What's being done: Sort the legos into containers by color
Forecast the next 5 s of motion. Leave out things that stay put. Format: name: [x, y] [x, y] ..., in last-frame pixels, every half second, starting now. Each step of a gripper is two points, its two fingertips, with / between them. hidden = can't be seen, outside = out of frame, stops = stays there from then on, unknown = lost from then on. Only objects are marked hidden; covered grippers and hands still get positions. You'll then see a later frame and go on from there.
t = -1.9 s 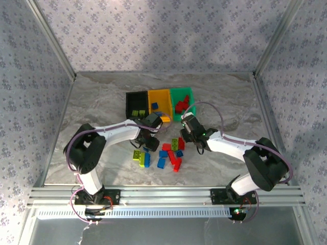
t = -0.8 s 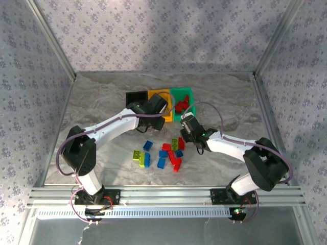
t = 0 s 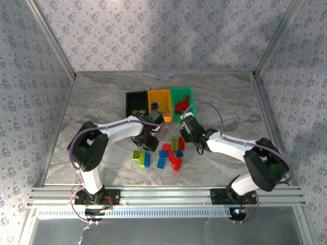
blue lego brick: [147, 146] [148, 145] [158, 116] [163, 107] stops
long red lego brick: [181, 143] [181, 143] [181, 143] [181, 143] [181, 143] [181, 144] [182, 144] [182, 144] [183, 144] [183, 139] [184, 118]
robot's left gripper: [142, 144]/[152, 148] [147, 144]/[151, 146] [158, 113]/[163, 115] [157, 102]/[166, 104] [152, 117]/[162, 119] [130, 132]/[139, 133] [117, 134]/[125, 134] [113, 136]/[122, 135] [115, 137]/[124, 136] stops
robot's right gripper: [184, 132]/[192, 129] [184, 132]/[192, 129] [184, 132]/[192, 129] [184, 132]/[192, 129] [179, 134]/[188, 131] [180, 138]/[188, 136] [188, 140]/[198, 140] [181, 143]/[190, 143] [179, 144]/[188, 144] [182, 140]/[186, 140] [185, 116]/[189, 116]

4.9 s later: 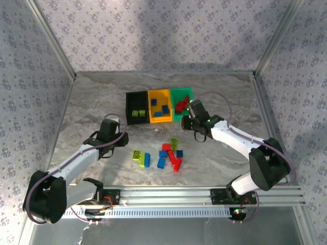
long red lego brick: [184, 124] [182, 95] [178, 98] [175, 100] [175, 100] [175, 100] [175, 100] [175, 100] hidden hidden hidden
short red lego brick: [167, 147] [167, 147] [167, 147] [167, 147] [167, 147] hidden hidden hidden hidden hidden [187, 111]
robot's left gripper: [117, 138]/[125, 137] [117, 138]/[125, 137] [117, 138]/[127, 137] [127, 140]/[136, 140] [158, 139]/[168, 144] [162, 143]/[172, 149] [163, 143]/[169, 146] [164, 130]/[171, 133] [176, 101]/[182, 103] [180, 98]/[189, 102] [172, 100]/[184, 105]
robot's right gripper: [184, 122]/[188, 123] [182, 96]/[185, 96] [178, 101]/[185, 102] [176, 130]/[183, 130] [191, 135]/[199, 136] [199, 137]/[207, 138] [200, 138]/[208, 139] [203, 140]/[210, 142] [203, 139]/[211, 140] [202, 139]/[210, 140] [198, 143]/[206, 143]

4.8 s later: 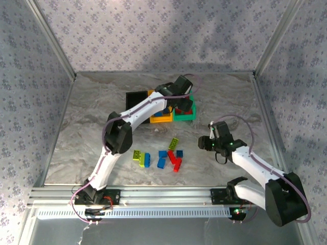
small blue lego brick: [179, 154] [179, 154] [179, 154] hidden hidden hidden hidden hidden hidden hidden [163, 105]
robot's left gripper: [175, 101]/[187, 106] [159, 110]/[172, 115] [148, 122]/[160, 125] [145, 126]/[158, 129] [143, 128]/[156, 131] [142, 128]/[155, 131] [140, 130]/[153, 132] [133, 137]/[146, 138] [129, 143]/[142, 144] [128, 152]/[139, 152] [133, 151]/[143, 151]
robot's right gripper: [200, 142]/[208, 143] [189, 147]/[196, 147] [176, 149]/[184, 148] [173, 151]/[182, 149] [176, 151]/[185, 149] [177, 155]/[184, 153] [174, 144]/[180, 142] [164, 112]/[170, 111] [158, 105]/[166, 104] [163, 118]/[172, 116] [166, 129]/[174, 126]

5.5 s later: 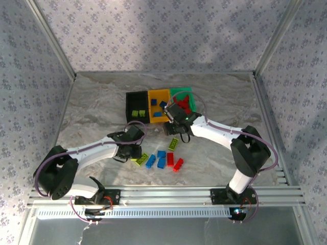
short lime lego brick: [135, 156] [133, 155] hidden [137, 106] hidden [136, 104] stops
long lime lego brick: [174, 144] [174, 144] [174, 144] [174, 144] hidden hidden hidden hidden hidden hidden [141, 105]
robot's left gripper: [129, 154]/[138, 154] [130, 154]/[136, 154] [130, 122]/[136, 122] [132, 104]/[138, 104] [131, 104]/[143, 104] [127, 111]/[140, 111] [127, 129]/[140, 128] [125, 141]/[138, 140] [123, 152]/[135, 151] [122, 154]/[135, 153] [122, 157]/[134, 155]
robot's right gripper: [167, 129]/[176, 126] [170, 130]/[178, 127] [172, 135]/[181, 132] [173, 143]/[181, 141] [173, 145]/[183, 143] [171, 147]/[182, 145] [168, 146]/[179, 143] [171, 144]/[176, 144] [163, 136]/[168, 135] [143, 116]/[148, 115] [140, 101]/[146, 100]

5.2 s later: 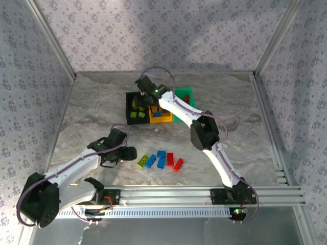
long lime lego brick: [143, 161] [143, 161] [143, 161] hidden hidden hidden hidden hidden hidden hidden [143, 108]
robot's left gripper: [122, 157]/[134, 155] [124, 158]/[136, 156] [129, 160]/[141, 161] [135, 160]/[146, 162] [135, 160]/[144, 162] [139, 159]/[142, 160] [138, 138]/[142, 138] [137, 118]/[140, 118] [138, 104]/[142, 104] [137, 104]/[145, 105] [134, 106]/[145, 107]
robot's right gripper: [139, 102]/[147, 101] [144, 111]/[153, 109] [156, 119]/[165, 116] [161, 123]/[170, 120] [163, 122]/[172, 119] [164, 122]/[173, 120] [174, 129]/[183, 127] [188, 135]/[197, 133] [187, 135]/[196, 133] [187, 135]/[195, 133] [185, 137]/[194, 135]

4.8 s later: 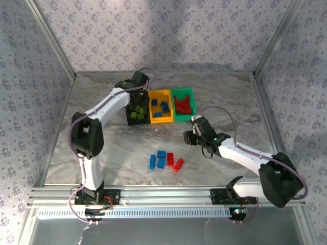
long red lego brick: [170, 159] [170, 159] [170, 159] [170, 159] [170, 159] [172, 160] hidden hidden hidden [182, 101] [182, 101]
robot's left gripper: [134, 104]/[145, 105] [132, 115]/[143, 117] [133, 127]/[143, 128] [138, 131]/[148, 132] [139, 133]/[149, 134] [139, 133]/[149, 134] [138, 134]/[148, 136] [140, 143]/[150, 144] [142, 146]/[152, 148] [141, 146]/[151, 147] [141, 144]/[151, 145]
robot's right gripper: [186, 135]/[195, 134] [181, 143]/[190, 141] [175, 151]/[184, 149] [165, 158]/[175, 154] [166, 157]/[175, 155] [171, 160]/[178, 158] [173, 155]/[178, 153] [179, 130]/[184, 130] [180, 100]/[185, 101] [178, 105]/[186, 105] [182, 127]/[191, 126]

